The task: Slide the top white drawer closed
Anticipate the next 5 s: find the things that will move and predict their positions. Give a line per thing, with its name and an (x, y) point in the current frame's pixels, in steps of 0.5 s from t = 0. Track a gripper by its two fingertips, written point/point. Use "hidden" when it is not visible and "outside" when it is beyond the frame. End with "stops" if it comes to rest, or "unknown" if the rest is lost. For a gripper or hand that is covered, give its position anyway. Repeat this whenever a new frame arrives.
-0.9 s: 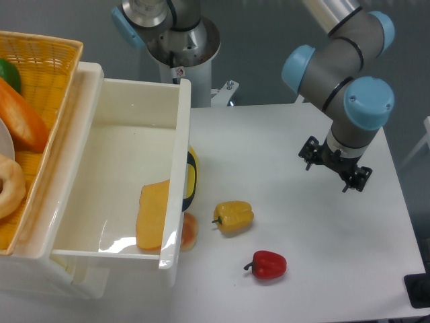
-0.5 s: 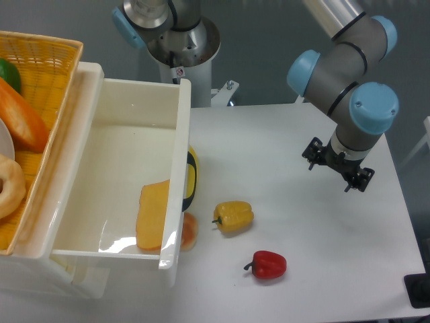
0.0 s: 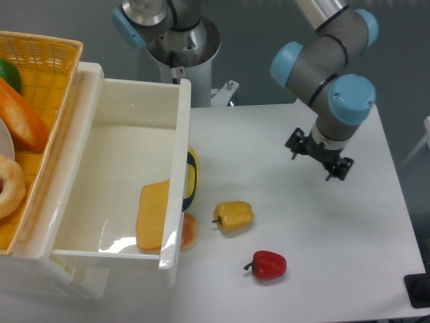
white drawer with black handle: (124, 176) (124, 176) (124, 176) (124, 176) (124, 176) (124, 176) (120, 176) (114, 175) (99, 175) (83, 175) (66, 175)
orange-yellow toast slice: (155, 215) (155, 215) (155, 215) (155, 215) (155, 215) (155, 215) (151, 214) (146, 212) (131, 212) (114, 211) (97, 211)
gripper: (328, 174)/(296, 155) (300, 181)/(269, 163) (288, 192)/(251, 189) (266, 201)/(238, 199) (240, 203)/(236, 202) (212, 187)/(212, 187) (195, 184)/(195, 184) (189, 181)/(189, 181) (176, 179)/(176, 179) (159, 179)/(159, 179) (144, 178)/(144, 178)

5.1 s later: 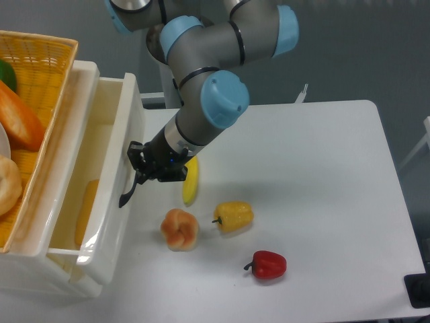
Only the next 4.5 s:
white drawer with black handle: (62, 175) (49, 175) (40, 175) (34, 174) (34, 174) (34, 174) (34, 174) (35, 174) (37, 175) (40, 176)
orange-yellow toast slice: (93, 211) (79, 211) hidden hidden hidden hidden hidden hidden hidden hidden
gripper: (142, 179)/(142, 179) (128, 178)/(128, 178) (120, 177)/(120, 176) (114, 176)/(113, 175) (123, 178)/(119, 176) (176, 182)/(157, 175) (231, 172)/(204, 166) (289, 151)/(252, 149) (342, 144)/(303, 146) (379, 137)/(337, 131)

